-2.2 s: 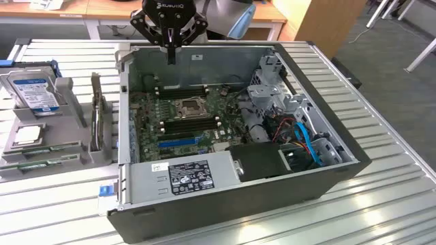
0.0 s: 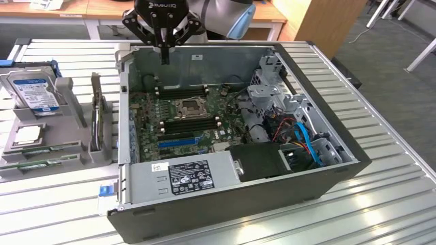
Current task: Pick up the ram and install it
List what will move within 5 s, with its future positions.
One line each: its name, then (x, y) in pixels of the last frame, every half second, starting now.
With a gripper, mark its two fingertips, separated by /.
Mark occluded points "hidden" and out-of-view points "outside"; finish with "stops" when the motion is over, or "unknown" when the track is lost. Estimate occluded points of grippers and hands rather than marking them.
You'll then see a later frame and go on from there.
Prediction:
gripper: (166, 62)/(166, 62) (162, 62)/(161, 62) (157, 62)/(157, 62) (153, 62)/(153, 62) (149, 63)/(149, 63) (144, 63)/(144, 63) (139, 63)/(139, 63) (134, 63)/(134, 63) (129, 63)/(129, 63) (124, 63)/(124, 63) (118, 63)/(118, 63)

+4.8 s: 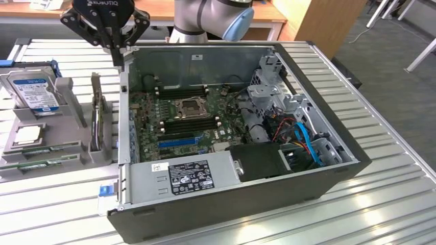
gripper: (121, 63)/(121, 63) (115, 63)/(115, 63) (109, 64)/(109, 64) (101, 64)/(101, 64) (94, 64)/(94, 64) (88, 64)/(88, 64) (82, 64)/(82, 64) (75, 65)/(75, 65) (68, 65)/(68, 65) (61, 65)/(61, 65) (55, 65)/(55, 65)

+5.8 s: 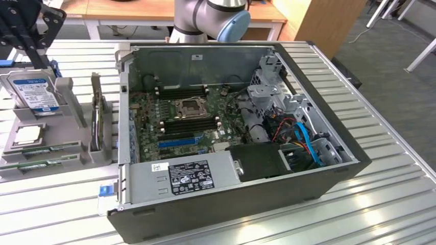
gripper: (46, 66)/(46, 66) (40, 66)/(40, 66) (35, 66)/(34, 66) (28, 66)/(28, 66) (22, 66)/(22, 66) (17, 66)/(17, 66) (13, 67)/(13, 67) (9, 67)/(9, 67) stops

